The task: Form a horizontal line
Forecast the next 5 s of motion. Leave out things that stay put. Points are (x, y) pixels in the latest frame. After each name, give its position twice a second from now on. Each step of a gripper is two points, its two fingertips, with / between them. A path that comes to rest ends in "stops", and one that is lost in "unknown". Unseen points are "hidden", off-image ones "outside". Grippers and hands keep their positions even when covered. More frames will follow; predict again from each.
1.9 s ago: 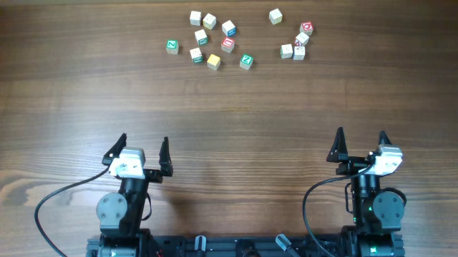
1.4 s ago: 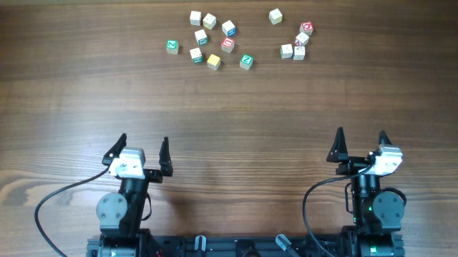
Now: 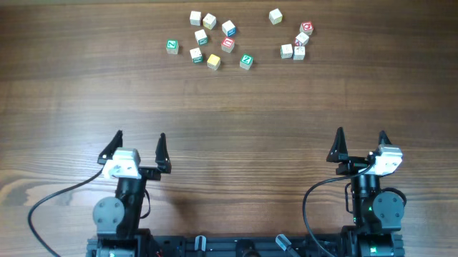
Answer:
robot's left gripper: (122, 131)/(162, 134) (98, 71)/(146, 74) outside (165, 1)/(199, 2) (186, 27)/(215, 28) (195, 39)/(222, 39) (192, 36)/(211, 35) (197, 37)/(206, 36) (191, 22)/(200, 22) (160, 28)/(170, 28) (156, 103)/(165, 103)

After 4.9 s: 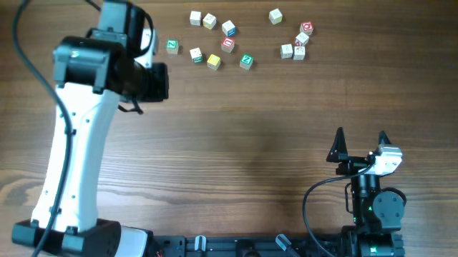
white block with green side: hidden (162, 126) hidden hidden hidden hidden hidden (213, 115) stops
robot's left gripper: (153, 90)/(162, 90) (167, 118)/(175, 118) (189, 112)/(197, 112) (209, 121)/(217, 120) (208, 118)/(219, 117) (209, 116)/(219, 116) (206, 113)/(224, 114) (192, 22)/(223, 22) outside (203, 14)/(232, 16) (216, 42)/(240, 51)

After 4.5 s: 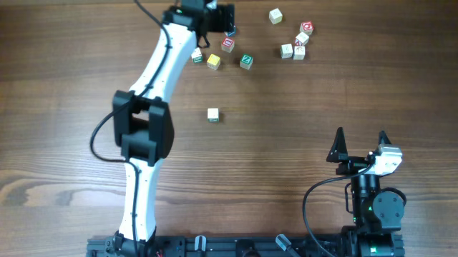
robot's left gripper: (203, 14)/(232, 16) (216, 42)/(240, 51) (224, 43)/(233, 46) (220, 38)/(228, 41) (203, 38)/(213, 39) (219, 72)/(228, 71) (223, 102)/(230, 102) (227, 107)/(236, 107) (229, 114)/(237, 114) stops

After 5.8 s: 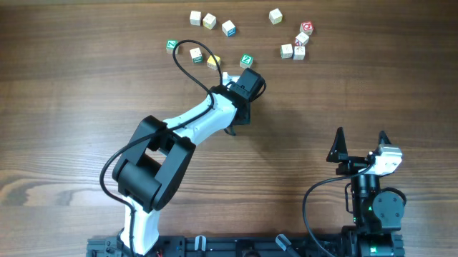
robot's left gripper: (225, 113)/(235, 114) (223, 113)/(234, 113) (222, 113)/(235, 113) (223, 111)/(236, 112) (224, 108)/(238, 108) (219, 96)/(235, 95) (191, 74)/(211, 71) (150, 68)/(184, 58) (146, 73)/(187, 61) (146, 85)/(187, 74) (147, 85)/(188, 75)
robot's right gripper: (341, 128)/(380, 131) (341, 128)/(380, 131) (341, 128)/(380, 131) (341, 128)/(380, 131) (341, 128)/(380, 131) (341, 128)/(380, 131) (341, 128)/(380, 131) (341, 128)/(380, 131) (341, 128)/(380, 131) (347, 123)/(372, 126) (350, 95)/(385, 94)

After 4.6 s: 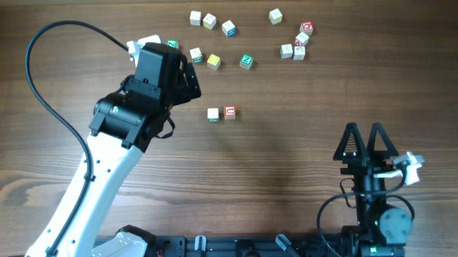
white picture block: (286, 51) (286, 51) (286, 51) (286, 51) (286, 51) hidden hidden hidden (268, 85) (249, 102) (245, 109)
robot's right gripper: (351, 123)/(376, 123) (342, 76)/(376, 76) (304, 31)/(334, 38) (279, 36)/(309, 40) (268, 42)/(296, 43) (264, 46)/(286, 45) (274, 51)/(286, 51) (282, 51)/(291, 51) (255, 90)/(264, 90) (240, 102)/(249, 102) (240, 104)/(253, 106)

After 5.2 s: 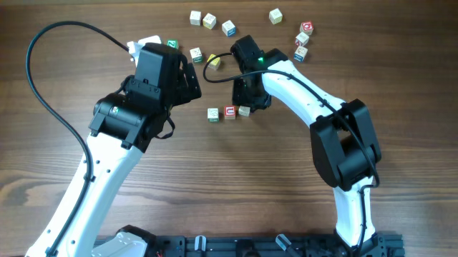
white picture block: (245, 110) (245, 110) (243, 114) (237, 113) (237, 113) (237, 113) (237, 113) (237, 113) (235, 113) stops
robot's left gripper: (147, 85)/(188, 75) (147, 85)/(188, 75) (147, 85)/(188, 75) (147, 85)/(188, 75) (147, 85)/(188, 75) (147, 85)/(188, 75) (147, 84)/(188, 74) (144, 84)/(185, 73) (143, 84)/(184, 73) (143, 84)/(184, 73) (103, 94)/(135, 70)
robot's right gripper: (238, 102)/(252, 104) (245, 107)/(251, 107) (244, 110)/(250, 111) (235, 109)/(241, 110) (235, 112)/(243, 112) (243, 92)/(248, 93) (257, 104)/(262, 105) (247, 107)/(251, 108) (243, 112)/(246, 112) (243, 111)/(247, 112) (237, 85)/(237, 85)

